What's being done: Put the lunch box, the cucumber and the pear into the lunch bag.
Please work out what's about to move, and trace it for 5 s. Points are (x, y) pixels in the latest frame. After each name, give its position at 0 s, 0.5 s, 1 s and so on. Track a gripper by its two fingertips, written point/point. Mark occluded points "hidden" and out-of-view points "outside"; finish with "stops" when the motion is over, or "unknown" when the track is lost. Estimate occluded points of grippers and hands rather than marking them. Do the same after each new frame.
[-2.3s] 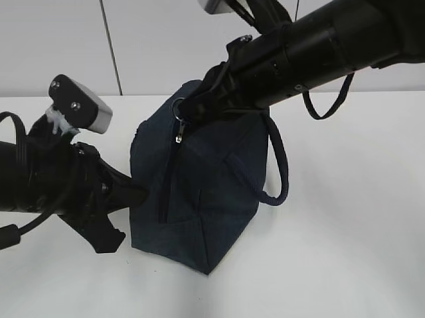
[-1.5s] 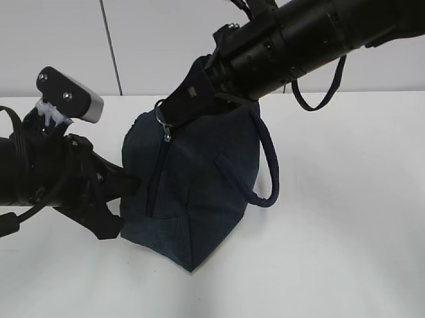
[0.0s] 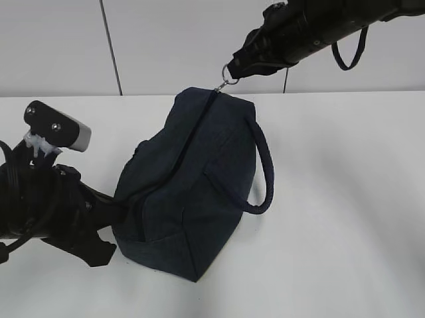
dark blue lunch bag: (189, 184) (189, 185) (189, 184) (189, 184) (189, 185) (187, 185) (182, 182) (170, 175) stops
robot's left gripper: (125, 214)/(126, 214) (125, 210)/(126, 212) (123, 83)/(144, 89) (177, 62)/(194, 62) (183, 92)/(200, 92) (192, 103)/(195, 103) (187, 98)/(189, 98) (177, 83)/(179, 83) (173, 83)/(176, 83) (160, 73)/(178, 73) (131, 40)/(151, 43)
robot's right gripper: (234, 70)/(234, 70) (243, 82)/(243, 82) (240, 84)/(240, 84) (237, 88)/(238, 88) (235, 86)/(235, 86) (228, 91)/(228, 91) (242, 103)/(242, 103) (243, 119)/(243, 119) (241, 119)/(242, 119) (234, 93)/(249, 97) (271, 67)/(291, 68)

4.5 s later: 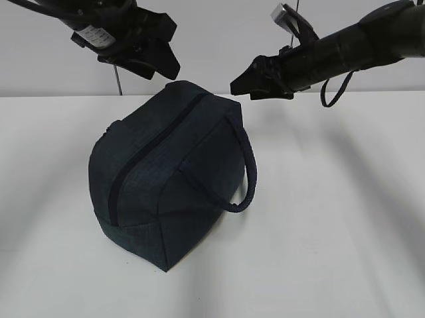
robot's left gripper: (160, 73)/(178, 73) (130, 39)/(150, 42) (48, 49)/(70, 56) outside outside stops
robot's right gripper: (234, 91)/(249, 96) (273, 67)/(293, 67) (330, 95)/(361, 91) (381, 149)/(419, 137) outside outside stops

